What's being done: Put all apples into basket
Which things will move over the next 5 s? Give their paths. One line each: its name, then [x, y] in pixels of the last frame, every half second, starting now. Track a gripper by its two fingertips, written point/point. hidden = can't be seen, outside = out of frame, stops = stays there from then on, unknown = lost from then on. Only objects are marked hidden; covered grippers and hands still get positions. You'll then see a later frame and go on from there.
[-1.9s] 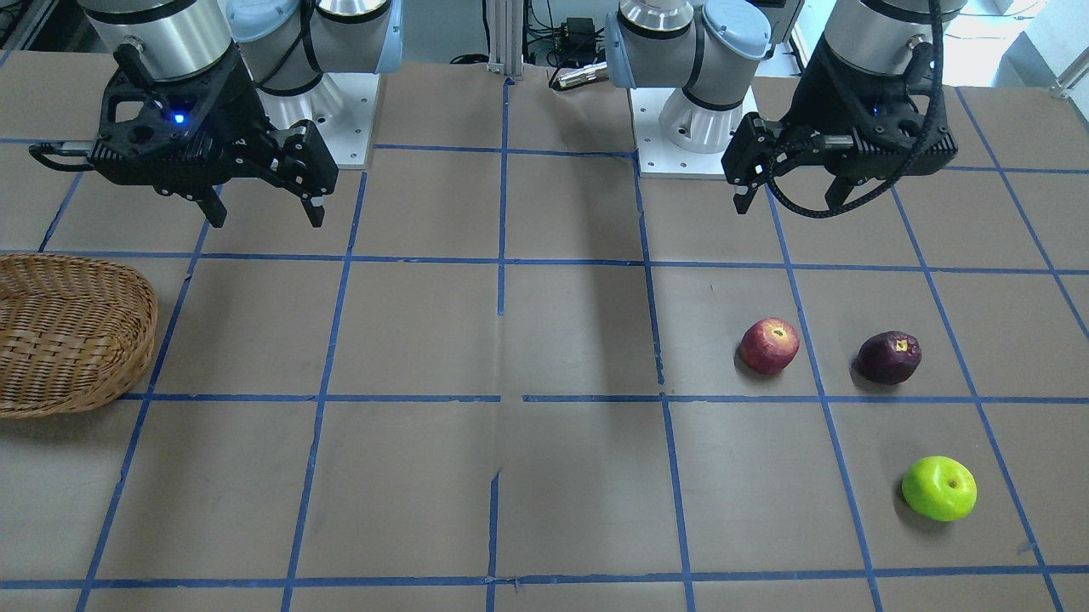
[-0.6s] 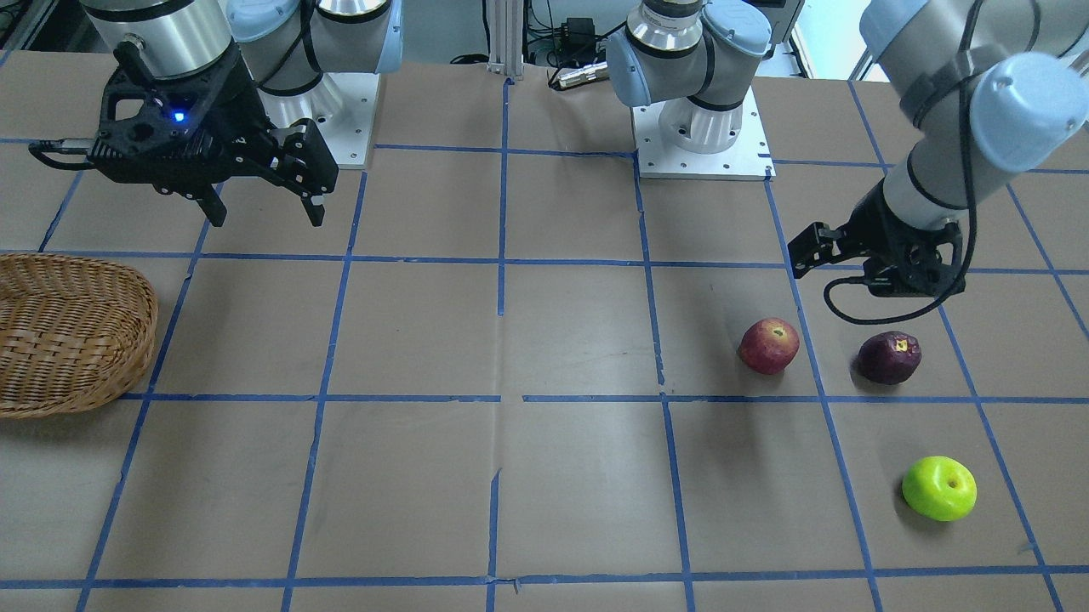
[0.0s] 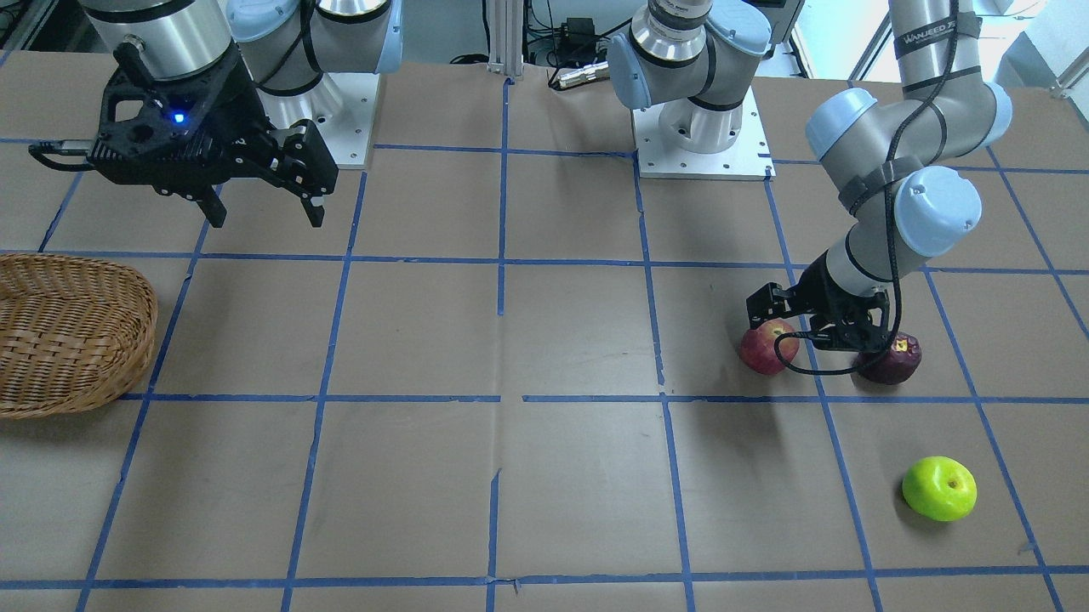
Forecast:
red apple: [769, 345] [769, 345] [742, 348] [645, 359] [548, 369] [516, 380] [510, 391] [509, 394] [509, 394] [509, 394] [479, 395]
robot's left gripper: [810, 327]/[754, 324] [794, 347]/[741, 342] [784, 357]/[740, 354] [680, 362]/[632, 366] [555, 355]/[506, 363] [537, 381]/[488, 389] [575, 389]/[513, 400] [783, 378]/[714, 382] [951, 362]/[885, 363] [944, 360]/[885, 361] [920, 364]/[865, 365]
robot's right gripper: [316, 221]/[227, 221] [316, 221]/[227, 221] [316, 220]/[227, 221] [316, 221]/[227, 221] [316, 221]/[227, 221] [315, 221]/[225, 222] [318, 241]/[231, 239] [430, 317]/[351, 316] [525, 374]/[457, 369] [539, 391]/[476, 388] [537, 396]/[480, 393]

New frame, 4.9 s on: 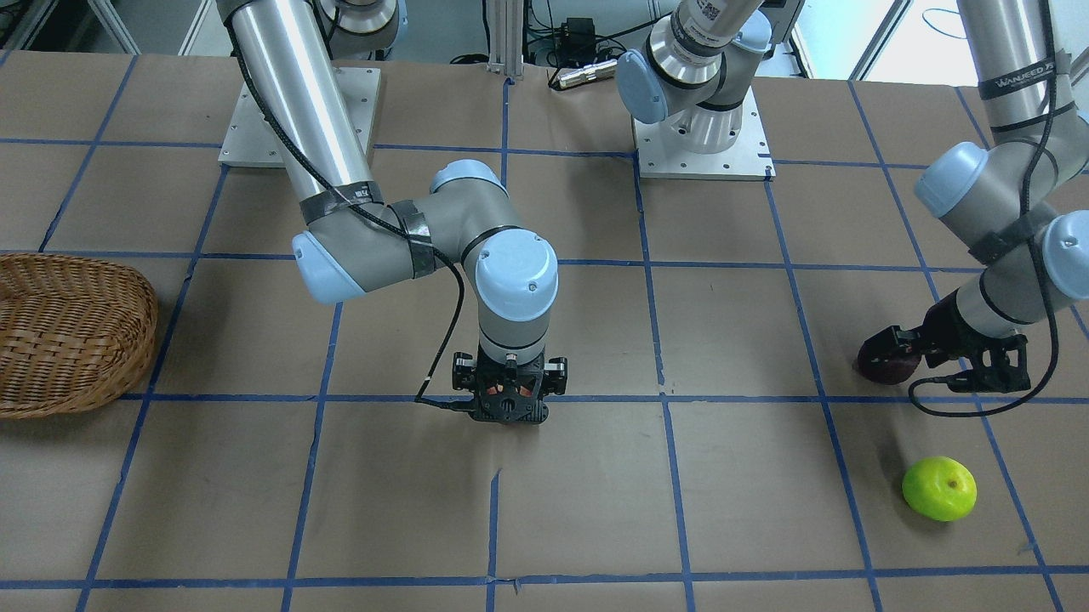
red apple: [509, 394] [403, 396] [298, 398] [208, 400] hidden hidden hidden hidden hidden hidden hidden
dark purple apple: [888, 357] [891, 356] [894, 356] [873, 358] [709, 373] [544, 389] [508, 403] [500, 411] stops
robot's left gripper: [925, 363]/[869, 364] [917, 358]/[865, 361] [911, 356]/[864, 358] [904, 356]/[854, 357] [721, 373]/[666, 377] [560, 383]/[504, 388] [533, 397]/[474, 401] [569, 409]/[502, 409] [782, 406]/[707, 396] [970, 429]/[897, 423] [997, 461]/[931, 457]
robot's right gripper: [538, 396]/[478, 392] [532, 399]/[480, 396] [417, 402]/[357, 397] [214, 391]/[146, 389] [22, 353]/outside outside outside outside [214, 353]/[138, 356] [425, 390]/[355, 382] [516, 408]/[450, 400]

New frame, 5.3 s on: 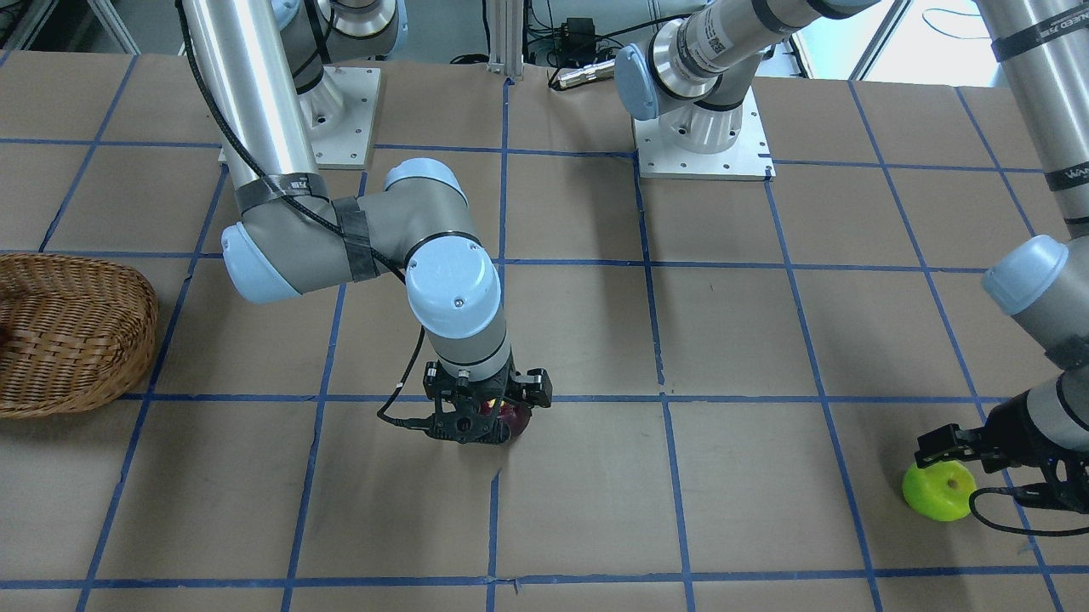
dark purple apple: [500, 411] [493, 414] [485, 417] [283, 399] [82, 381] [55, 361] [28, 342] stops
green apple: [939, 488] [939, 490] [939, 491] [853, 479] [767, 466] [654, 443] [541, 420] [509, 413] stops
robot's left gripper: [985, 467]/[922, 463] [972, 481]/[911, 474] [964, 488]/[906, 482] [970, 490]/[912, 483] [795, 458]/[736, 459] [617, 417]/[557, 423] [553, 412]/[497, 419] [537, 408]/[482, 414] [569, 411]/[502, 413] [716, 343]/[642, 345] [811, 226]/[729, 232]
robot's right gripper: [527, 407]/[463, 402] [530, 410]/[472, 405] [508, 411]/[453, 406] [345, 385]/[280, 385] [129, 367]/[58, 378] [38, 342]/outside [44, 329]/outside [46, 322]/outside [62, 315]/outside [224, 339]/[151, 344] [416, 376]/[347, 371]

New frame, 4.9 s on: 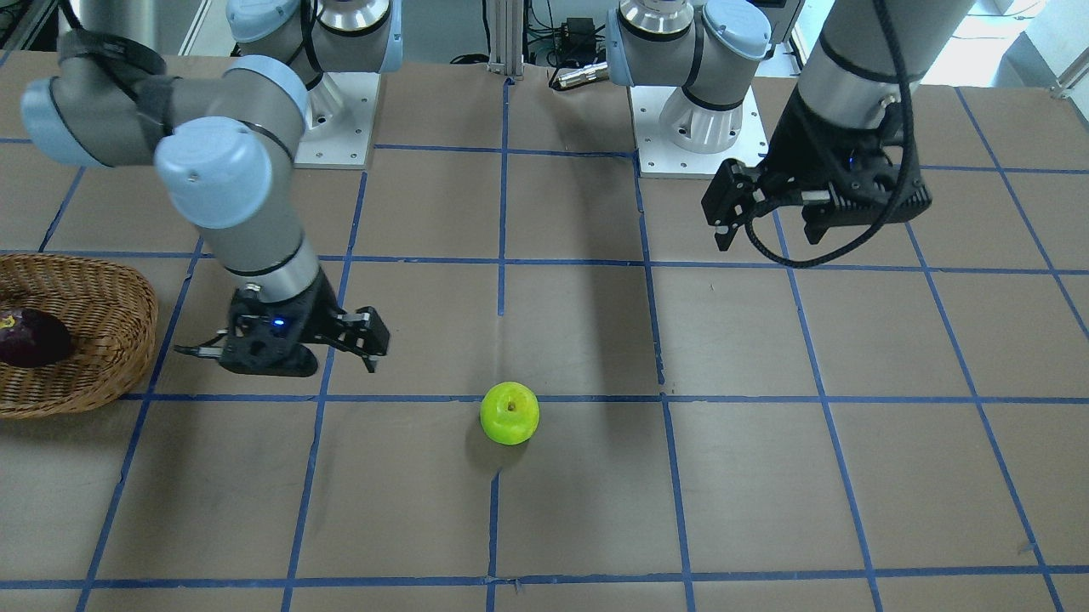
green apple: [509, 413] [509, 413] [509, 413] [495, 414] [477, 415] [312, 385] [89, 343] [89, 334] [90, 326] [98, 322] [106, 321]
robot's left gripper: [801, 246]/[719, 252] [813, 216]/[731, 222] [812, 220]/[730, 223] [821, 223]/[737, 224] [825, 225]/[740, 226] [832, 227]/[747, 230] [829, 227]/[744, 231] stops
robot's right gripper: [363, 364]/[294, 361] [517, 406]/[450, 395] [538, 412]/[476, 402] [536, 416]/[476, 408] [524, 416]/[467, 408] [367, 397]/[299, 392] [139, 340]/[64, 343] [94, 316]/[27, 323] [127, 317]/[63, 326] [102, 313]/[26, 323] [99, 267]/[12, 271]

